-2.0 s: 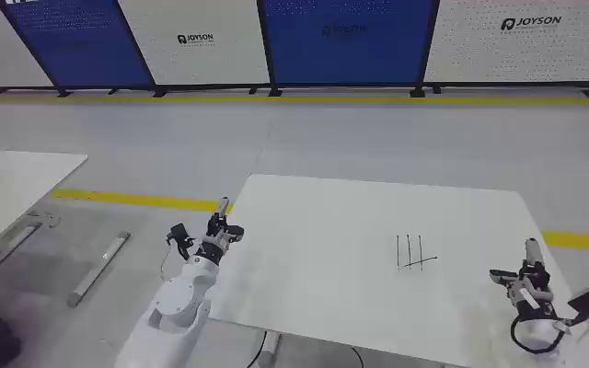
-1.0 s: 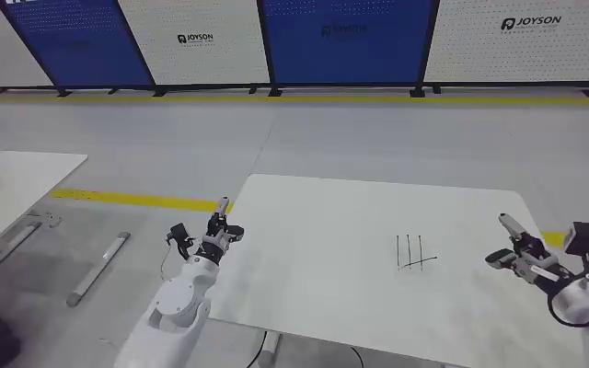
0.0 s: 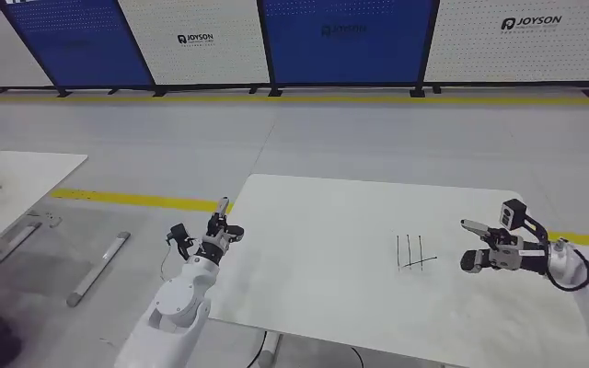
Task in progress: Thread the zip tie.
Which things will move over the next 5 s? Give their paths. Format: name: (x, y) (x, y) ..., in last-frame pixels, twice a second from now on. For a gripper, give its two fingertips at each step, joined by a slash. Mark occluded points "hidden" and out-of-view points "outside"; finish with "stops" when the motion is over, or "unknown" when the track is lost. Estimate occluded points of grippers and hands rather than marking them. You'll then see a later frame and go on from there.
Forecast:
robot's right gripper: (463, 222)/(460, 262) (451, 227)/(463, 265) (442, 251)/(461, 262) (440, 253)/(460, 263) (424, 250)/(448, 266) (422, 249)/(447, 266) (418, 248)/(439, 265) (425, 255)/(437, 266) (427, 255)/(436, 265) (432, 260)/(433, 261) (431, 260)/(431, 260)

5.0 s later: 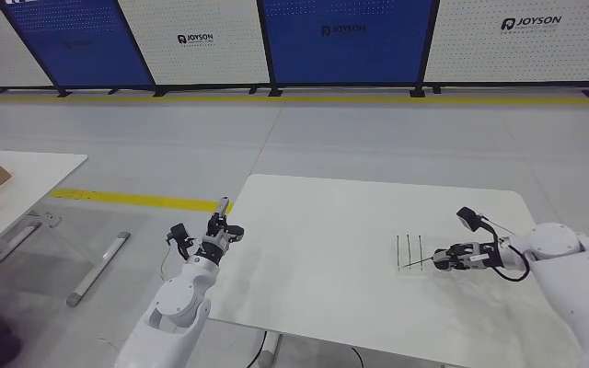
black zip tie: (421, 261) (425, 250) (423, 254) (387, 238) (384, 233) (374, 229) (357, 230) (342, 231) (337, 230) stops
robot's left gripper: (237, 227)/(225, 196) (237, 227)/(225, 196) (237, 227)/(225, 196) (237, 227)/(225, 196) (262, 222)/(250, 191) (287, 228)/(283, 195) (314, 248)/(322, 221) (319, 247)/(326, 221) (331, 247)/(336, 220) (335, 240)/(339, 216) (340, 231)/(342, 221)
robot's right gripper: (431, 260)/(431, 260) (439, 249)/(440, 249) (438, 253)/(438, 253) (401, 239)/(401, 240) (400, 233)/(400, 233) (394, 230)/(394, 230) (363, 233)/(363, 233) (357, 233)/(357, 234) (351, 233)/(351, 233) stops

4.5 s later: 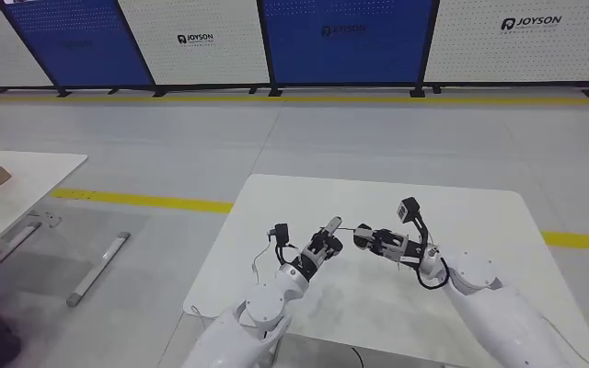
black zip tie: (338, 228) (337, 228) (336, 228) (336, 228) (336, 230) (337, 231) (332, 230) (326, 229) (325, 233) (329, 241) (329, 243)
robot's left gripper: (335, 240)/(339, 216) (340, 231)/(342, 221) (341, 227)/(341, 227) (342, 227)/(342, 227) (337, 239)/(341, 219) (337, 237)/(341, 217) (341, 225)/(341, 225) (337, 224)/(337, 224) (329, 229)/(329, 229) (336, 238)/(336, 238) (334, 238)/(334, 237)
robot's right gripper: (352, 231)/(352, 231) (350, 233)/(350, 233) (350, 231)/(350, 232) (351, 232)/(351, 232) (350, 233)/(350, 233) (350, 233)/(350, 233) (351, 232)/(351, 232) (363, 221)/(358, 238) (387, 218)/(375, 249) (380, 229)/(381, 260) (383, 225)/(390, 255)

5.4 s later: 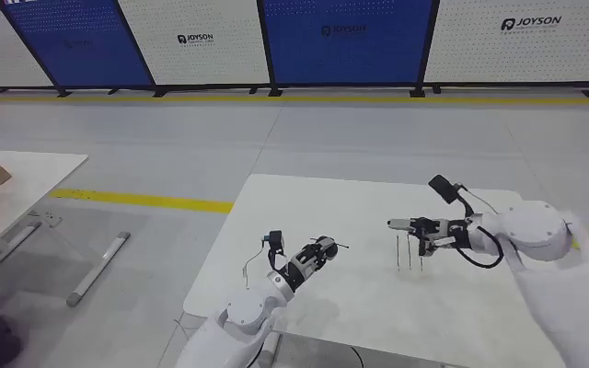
black zip tie: (329, 243) (329, 243) (326, 225) (312, 200) (317, 208) (320, 232) (323, 243) (329, 238) stops
robot's left gripper: (334, 238)/(334, 237) (334, 238)/(334, 237) (330, 220)/(330, 220) (316, 192)/(316, 192) (325, 203)/(325, 203) (326, 231)/(326, 231) (327, 240)/(327, 240) (333, 233)/(333, 233) stops
robot's right gripper: (388, 223)/(418, 246) (390, 229)/(432, 243) (390, 229)/(432, 243) (390, 229)/(432, 243) (390, 229)/(432, 243) (390, 229)/(432, 243) (390, 229)/(432, 243) (390, 229)/(432, 243) (396, 228)/(445, 230) (393, 232)/(440, 228) (381, 244)/(424, 243)

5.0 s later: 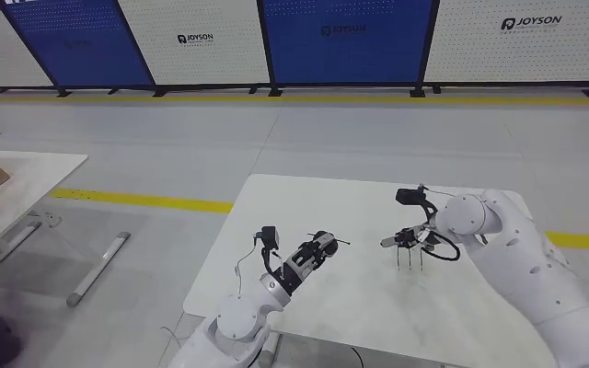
robot's right gripper: (381, 244)/(424, 243) (377, 240)/(418, 240) (384, 248)/(420, 249) (385, 246)/(425, 247) (383, 249)/(424, 249) (393, 247)/(423, 250) stops

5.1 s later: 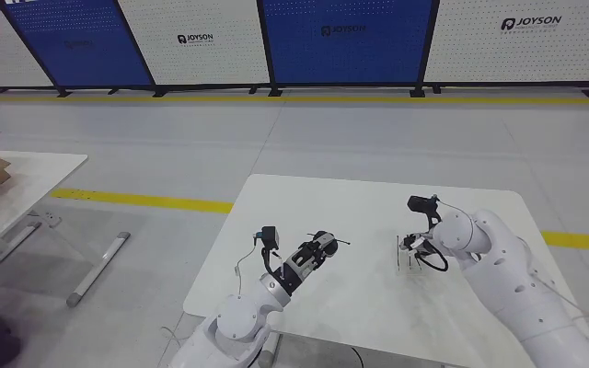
black zip tie: (410, 251) (410, 251) (409, 252) (409, 255) (409, 254) (406, 251) (410, 245) (406, 243) (402, 239) (400, 233) (399, 227)
black zip tie: (416, 254) (418, 254) (417, 254) (417, 254) (415, 253) (411, 250) (411, 245) (406, 243) (402, 239) (400, 233) (399, 227)
robot's right gripper: (398, 246)/(415, 249) (395, 250)/(416, 253) (400, 252)/(410, 254) (399, 252)/(411, 254) (405, 254)/(406, 254) (402, 252)/(402, 252) (414, 238)/(414, 238) (416, 240)/(416, 240) (398, 233)/(398, 233) (397, 234)/(398, 234) (396, 221)/(396, 221)

